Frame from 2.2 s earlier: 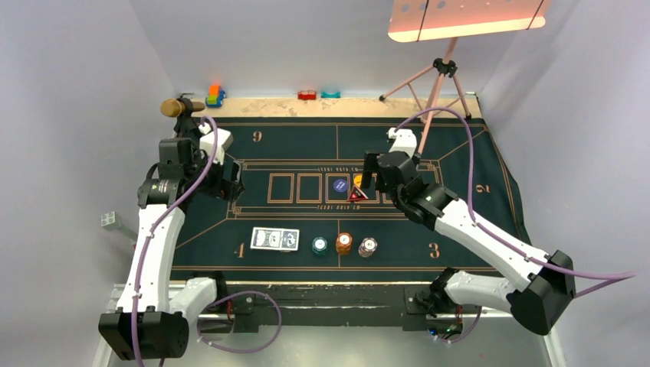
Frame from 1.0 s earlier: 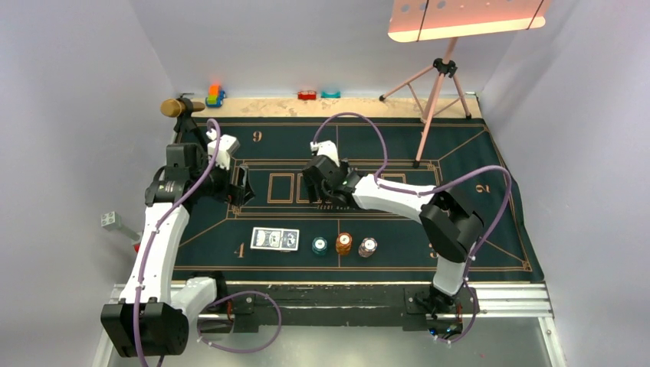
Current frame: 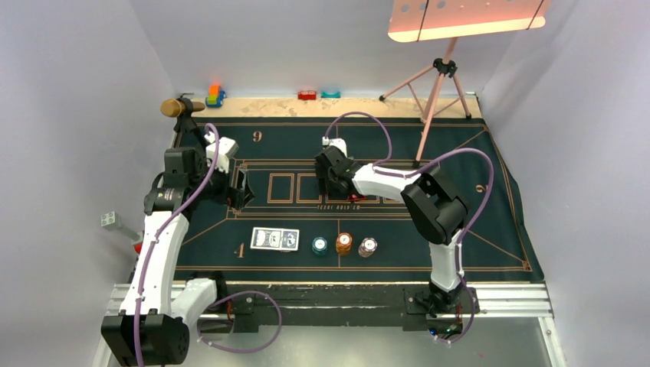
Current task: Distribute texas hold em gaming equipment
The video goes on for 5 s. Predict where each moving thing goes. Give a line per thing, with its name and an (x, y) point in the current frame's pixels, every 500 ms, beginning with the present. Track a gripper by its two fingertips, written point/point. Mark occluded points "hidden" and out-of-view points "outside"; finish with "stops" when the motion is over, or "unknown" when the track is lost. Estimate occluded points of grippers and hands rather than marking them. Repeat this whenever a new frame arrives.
yellow round button: hidden hidden (361, 180) hidden hidden hidden hidden hidden hidden (320, 155) (320, 155)
robot's right gripper: (325, 188)/(345, 184) (312, 190)/(325, 187) (263, 201)/(274, 197) (254, 201)/(275, 194) (335, 169)/(358, 169) (351, 186)/(374, 186) (350, 184)/(371, 185) (348, 178)/(361, 179) (323, 160)/(335, 160) (319, 168)/(343, 165) (335, 197)/(361, 191)

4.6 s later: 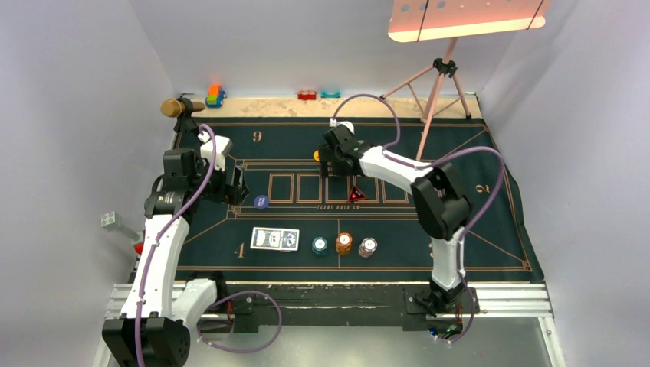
red and black triangular marker: (357, 195) hidden hidden hidden (382, 193) (384, 194) (398, 200) hidden (402, 202) stops
robot's right gripper: (327, 173)/(352, 170) (336, 196)/(361, 191) (355, 195)/(375, 195) (396, 197)/(411, 200) (377, 175)/(398, 179) (377, 183)/(395, 186) (399, 200)/(415, 204) (368, 188)/(393, 188) (310, 234)/(333, 215) (304, 248)/(322, 230) (312, 249)/(321, 238)

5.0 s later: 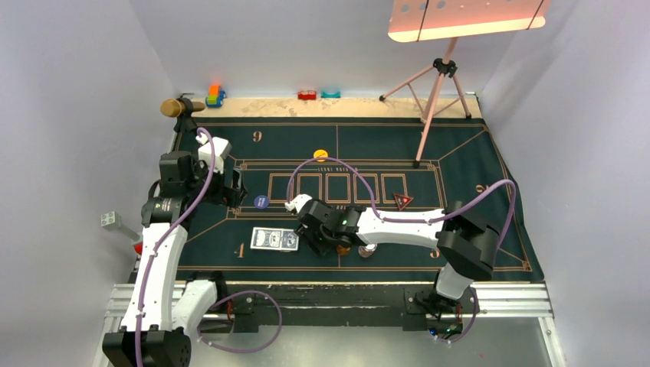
robot's right gripper: (313, 248)/(321, 239) (316, 245)/(324, 237) (286, 220)/(294, 212) (271, 199)/(280, 193) (270, 205)/(279, 199) (266, 211)/(285, 197) (283, 213)/(304, 194) (304, 253)/(323, 231) (309, 255)/(324, 238) (314, 251)/(322, 241) (312, 243)/(320, 234)

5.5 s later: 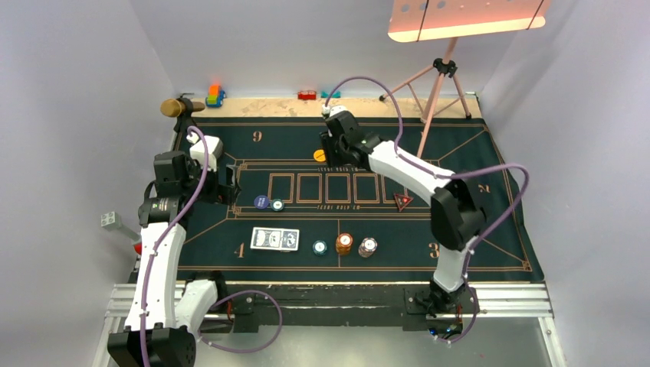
teal poker chips: (319, 247) (319, 247) (319, 247) (319, 247) hidden hidden hidden hidden hidden (399, 225) (399, 226)
robot's right gripper: (329, 160)/(339, 157) (333, 163)/(343, 161) (328, 165)/(346, 160) (308, 175)/(332, 163) (305, 242)/(324, 220) (309, 258)/(325, 237) (315, 253)/(322, 244) (314, 235)/(322, 227) (370, 204)/(382, 203) (393, 223)/(404, 226) (390, 222)/(407, 228)

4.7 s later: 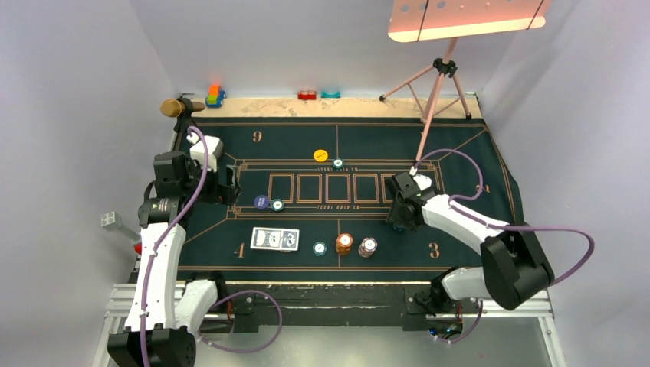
orange poker chips: (344, 240) (344, 240) (344, 240) (344, 240) (344, 240) hidden hidden hidden (291, 218) (281, 215) (281, 215)
robot's right gripper: (394, 222)/(405, 226) (387, 220)/(409, 228) (352, 200)/(379, 198) (327, 236)/(353, 223) (331, 245)/(354, 232) (337, 244)/(349, 237) (338, 242)/(348, 236) (304, 216)/(314, 210) (286, 219)/(295, 213) (276, 217)/(286, 211) (270, 218)/(288, 205)

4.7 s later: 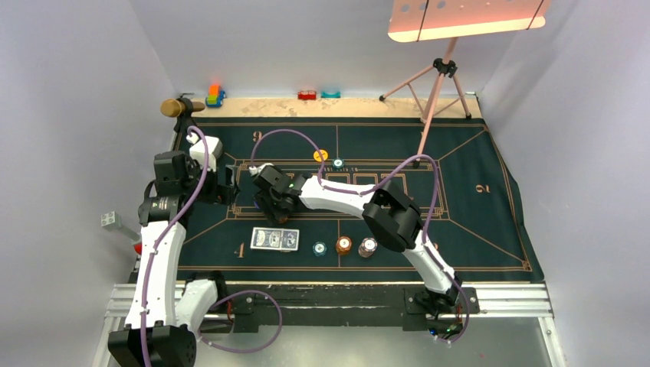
robot's right gripper: (272, 219)/(287, 208) (275, 215)/(294, 201) (321, 232)/(344, 215) (331, 247)/(351, 232) (334, 248)/(349, 236) (337, 249)/(349, 240) (332, 242)/(346, 232) (333, 248)/(349, 235) (337, 250)/(348, 241) (339, 248)/(349, 241) (341, 207)/(352, 202)

